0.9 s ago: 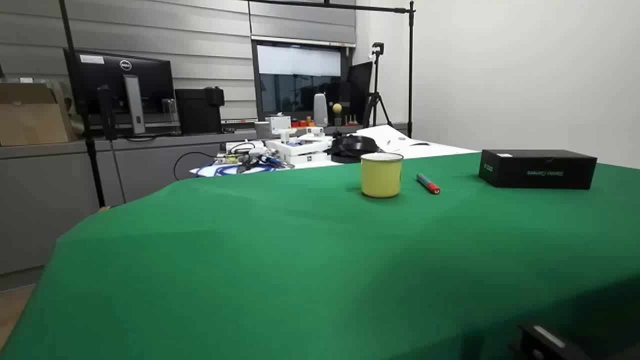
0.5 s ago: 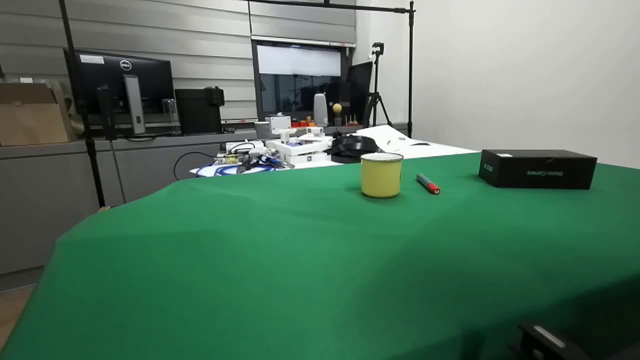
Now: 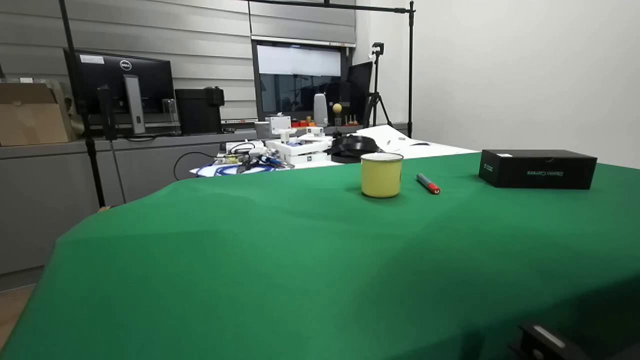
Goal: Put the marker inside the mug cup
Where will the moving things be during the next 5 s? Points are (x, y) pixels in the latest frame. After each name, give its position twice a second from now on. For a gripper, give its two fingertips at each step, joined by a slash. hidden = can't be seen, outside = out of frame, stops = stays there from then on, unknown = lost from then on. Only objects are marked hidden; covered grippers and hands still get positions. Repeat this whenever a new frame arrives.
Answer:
gripper: outside outside (462, 46)/(416, 45) (452, 72)/(413, 71) (445, 76)/(407, 75) (443, 92)/(405, 91) (442, 133)/(407, 133) (440, 161)/(405, 162) (444, 171)/(409, 172) (447, 179)/(415, 181) (440, 185)/(426, 186)

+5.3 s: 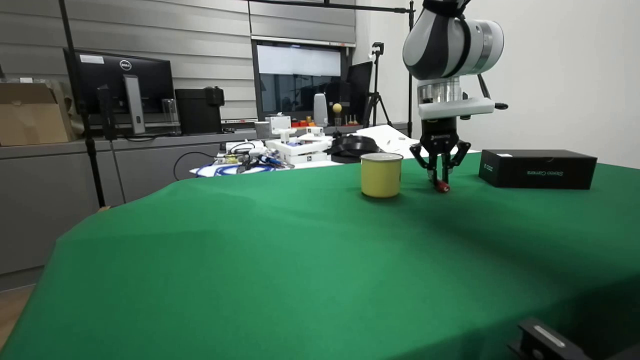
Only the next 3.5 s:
red and gray marker: (439, 183) (445, 159) (431, 144) (408, 134) (395, 139) (387, 151) (380, 164) (378, 167)
gripper: (443, 183)/(435, 184) (452, 163)/(443, 164) (444, 133)/(435, 135) (415, 130)/(406, 132) (384, 123)/(375, 125) (380, 134)/(372, 135) (378, 147)/(369, 148) (377, 114)/(351, 117)

